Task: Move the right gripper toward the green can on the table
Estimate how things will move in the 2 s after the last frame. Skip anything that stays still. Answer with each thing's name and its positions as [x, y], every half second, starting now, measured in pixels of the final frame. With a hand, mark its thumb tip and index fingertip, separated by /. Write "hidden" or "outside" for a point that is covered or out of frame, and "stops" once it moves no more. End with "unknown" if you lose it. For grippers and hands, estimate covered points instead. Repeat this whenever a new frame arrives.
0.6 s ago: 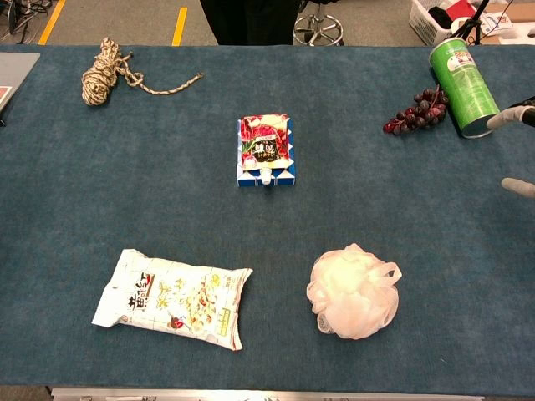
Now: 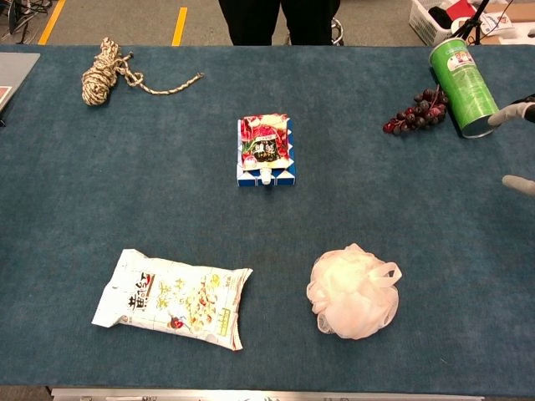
five-fingered robot hand: [505, 180]/[490, 122] [510, 156]/[499, 101] outside [533, 109]/[523, 46] [516, 122]/[465, 65]

